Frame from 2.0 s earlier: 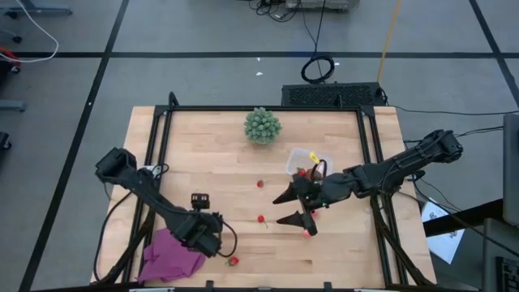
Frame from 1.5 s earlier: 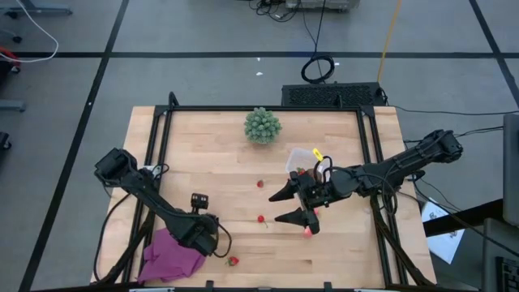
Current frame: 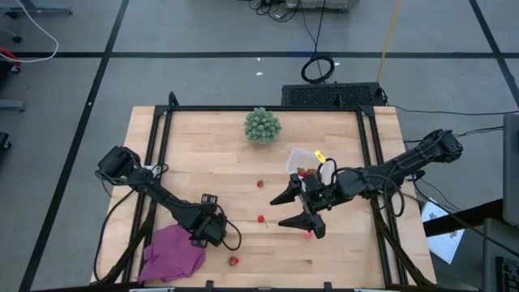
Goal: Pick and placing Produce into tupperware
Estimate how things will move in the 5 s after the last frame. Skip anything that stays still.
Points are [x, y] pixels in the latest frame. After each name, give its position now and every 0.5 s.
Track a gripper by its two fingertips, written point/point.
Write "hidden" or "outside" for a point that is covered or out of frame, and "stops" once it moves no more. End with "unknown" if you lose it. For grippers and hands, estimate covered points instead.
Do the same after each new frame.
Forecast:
purple berry cluster: hidden hidden hidden hidden [289, 171] [298, 168] [305, 164] [304, 163] [302, 162] stops
robot's left gripper: [213, 213]/[209, 227] [212, 215]/[209, 227] [212, 215]/[210, 227] [234, 206]/[231, 218] [277, 173]/[276, 187] [302, 160]/[303, 175] [308, 155]/[311, 168] [307, 159]/[309, 171] [304, 155]/[307, 166] stops
robot's right gripper: [278, 223]/[271, 204] [279, 223]/[271, 203] [283, 209]/[274, 188] [296, 196]/[286, 172] [318, 183]/[307, 158] [325, 180]/[314, 155] [330, 175]/[320, 149] [327, 177]/[318, 150] stops

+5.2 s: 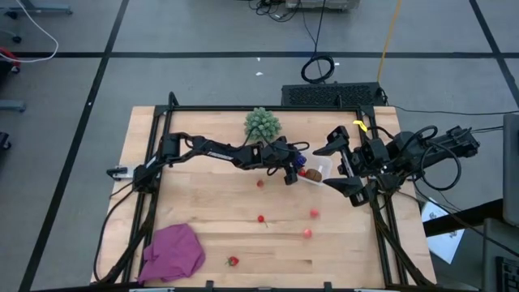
robot's left gripper: [301, 155]/[304, 166] [301, 156]/[304, 167] [303, 157]/[305, 168] [302, 158]/[304, 169] [302, 158]/[304, 169] [301, 151]/[306, 168] [305, 145]/[309, 166] [257, 152]/[262, 177] [228, 165]/[235, 189] [222, 199]/[227, 223] [234, 234]/[235, 257]
robot's right gripper: [324, 179]/[315, 153] [324, 179]/[315, 153] [324, 179]/[315, 153] [324, 179]/[315, 153] [323, 180]/[314, 154] [323, 180]/[314, 154] [321, 182]/[311, 156] [317, 192]/[308, 167] [284, 231]/[277, 210] [274, 244]/[268, 225] [270, 236]/[265, 217]

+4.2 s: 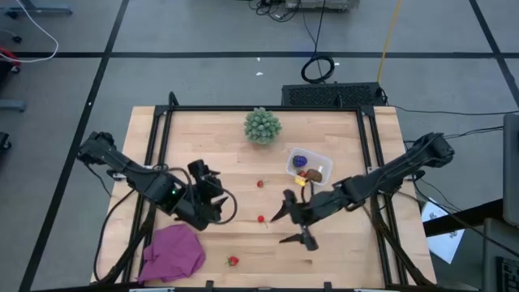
red strawberry: [233, 261] [233, 261] [233, 261] [233, 261] [233, 260] [233, 256] [233, 251] [233, 246] hidden hidden hidden
robot's left gripper: [221, 174]/[228, 197] [229, 214]/[232, 237] [233, 241]/[233, 264] [230, 252]/[231, 275] [233, 246]/[235, 268] [232, 240]/[235, 261] [235, 233]/[238, 253] [235, 236]/[236, 249] [235, 240]/[236, 248] [234, 240]/[235, 248] [242, 227]/[243, 237]
robot's right gripper: [279, 241]/[272, 221] [273, 242]/[267, 223] [268, 231]/[264, 212] [265, 226]/[261, 207] [264, 227]/[260, 208] [263, 227]/[259, 208] [263, 228]/[259, 208] [263, 228]/[259, 208] [263, 227]/[258, 208] [263, 226]/[257, 206] [284, 221]/[275, 197]

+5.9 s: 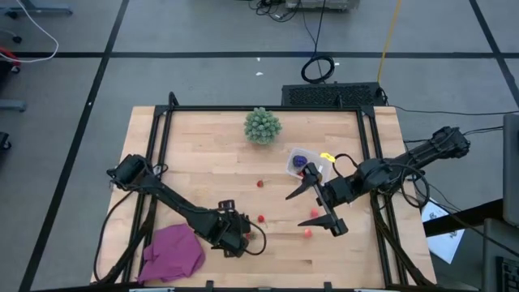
red strawberry: [249, 236] hidden hidden [249, 235] [249, 235] [249, 235] [249, 235] hidden [254, 233] [267, 225] [293, 199]
robot's left gripper: [239, 222]/[240, 232] [244, 230]/[243, 242] [245, 225]/[244, 240] [242, 224]/[236, 237] [250, 224]/[241, 234] [252, 232]/[242, 240] [257, 228]/[246, 236] [254, 232]/[247, 237] [256, 227]/[250, 233] [269, 221]/[263, 228] [291, 189]/[287, 198]
robot's right gripper: [298, 223]/[287, 199] [298, 224]/[287, 199] [298, 224]/[287, 199] [299, 223]/[287, 199] [300, 222]/[287, 198] [300, 221]/[287, 197] [293, 225]/[281, 201] [293, 224]/[281, 201] [294, 224]/[281, 200] [303, 218]/[289, 193] [333, 202]/[318, 173]

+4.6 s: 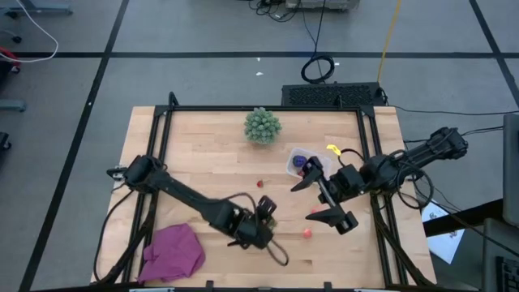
red strawberry: [270, 223] [296, 189] [309, 149] [317, 141] [319, 151] [320, 166] [321, 168] [320, 161] [319, 161] [316, 163] [314, 165]
robot's left gripper: [273, 217]/[268, 224] [296, 181]/[292, 190] [308, 138]/[307, 147] [319, 136]/[318, 145] [318, 147]/[318, 155] [319, 165]/[319, 173] [321, 165]/[321, 173] [320, 160]/[320, 167] [319, 159]/[320, 166] [319, 155]/[321, 167] [298, 141]/[299, 155]
robot's right gripper: [307, 216]/[292, 190] [341, 197]/[327, 168] [371, 181]/[356, 151] [365, 169]/[354, 140] [368, 166]/[356, 137] [367, 167]/[355, 138] [366, 168]/[353, 139] [365, 168]/[352, 140] [365, 168]/[352, 140] [365, 169]/[352, 140] [356, 175]/[344, 147]

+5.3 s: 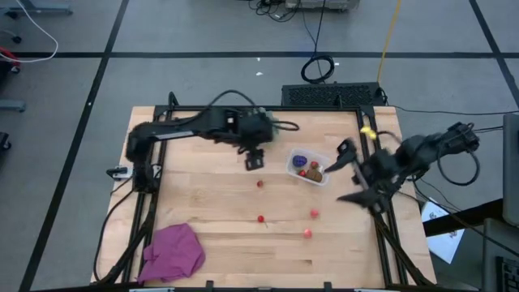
robot's left gripper: [261, 136]/[264, 150] [246, 144]/[248, 160] [231, 125]/[235, 142] [222, 115]/[227, 131] [223, 118]/[228, 134] [225, 120]/[231, 136] stops
robot's right gripper: [338, 197]/[325, 172] [288, 235]/[282, 215] [272, 213]/[271, 197] [291, 202]/[292, 187] [306, 222]/[309, 206] [315, 221]/[318, 206] [312, 220]/[316, 205] [308, 218]/[311, 203] [310, 217]/[314, 203] stops

